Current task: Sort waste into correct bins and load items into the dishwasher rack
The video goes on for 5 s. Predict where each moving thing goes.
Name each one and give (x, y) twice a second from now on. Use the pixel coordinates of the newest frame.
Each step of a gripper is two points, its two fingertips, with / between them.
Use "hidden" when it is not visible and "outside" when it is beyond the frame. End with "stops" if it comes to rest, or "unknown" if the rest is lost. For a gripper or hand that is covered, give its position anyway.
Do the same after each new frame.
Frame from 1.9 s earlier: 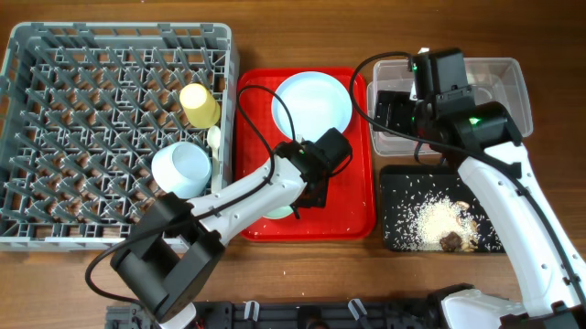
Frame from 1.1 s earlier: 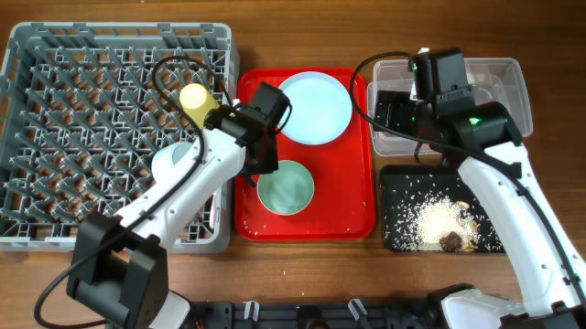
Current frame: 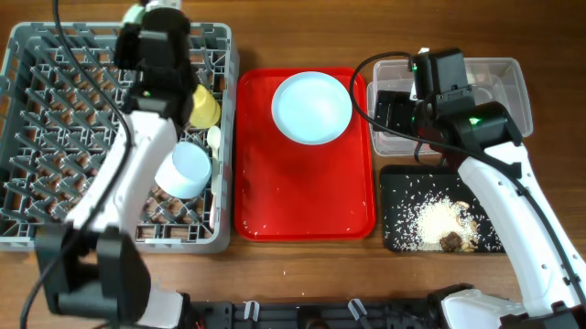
light green bowl: (135, 27) (129, 39) (211, 45) (226, 60) (218, 55) (213, 53) (207, 50) (156, 43) (135, 42) (165, 52) (169, 57)
robot's left gripper: (129, 26)/(129, 26) (120, 46)/(120, 46) (203, 80)/(211, 85) (153, 60)/(183, 64) (216, 64)/(261, 72) (206, 57)/(226, 61) (205, 51)/(210, 52) (168, 20)/(168, 20) (105, 31)/(105, 31) (172, 43)/(172, 43) (213, 58)/(242, 72)

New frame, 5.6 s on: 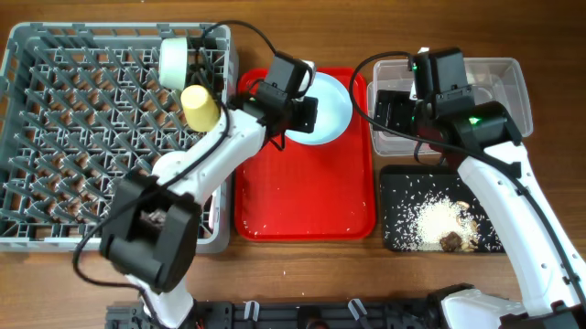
light green bowl: (173, 64) (173, 64) (173, 64) (173, 64) (173, 64) (173, 64) (173, 64) (175, 65) (186, 66) stops
light blue plate: (311, 108) (311, 108) (311, 108) (298, 132) (288, 167) (309, 182) (305, 177) (243, 119) (141, 106) (138, 114) (141, 111)
robot's left gripper: (307, 111)/(307, 111) (280, 154)/(282, 154) (294, 117)/(294, 117) (267, 166)/(267, 166) (315, 182)/(315, 182) (281, 163)/(301, 163) (267, 177)/(279, 177) (196, 125)/(196, 125) (118, 95)/(118, 95) (116, 100)/(116, 100) (124, 101)/(126, 102)

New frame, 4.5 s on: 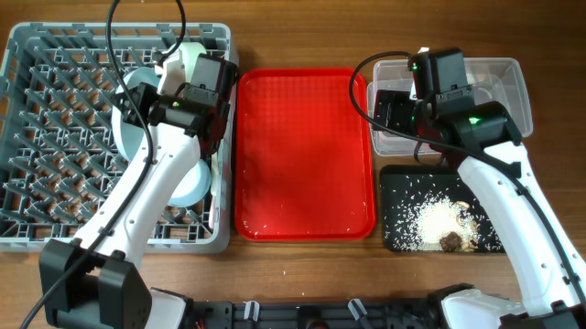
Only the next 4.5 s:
robot's left gripper: (116, 100)/(116, 100) (124, 101)/(126, 102) (191, 94)/(239, 100) (188, 82)/(241, 77) (188, 83)/(242, 77) (188, 82)/(242, 77) (188, 82)/(242, 77) (188, 87)/(241, 81) (145, 171)/(196, 175) (172, 163)/(217, 174)
robot's right gripper: (381, 106)/(430, 109) (381, 106)/(430, 109) (381, 106)/(430, 109) (381, 106)/(430, 109) (498, 175)/(566, 171) (417, 164)/(470, 154) (392, 175)/(439, 165) stops

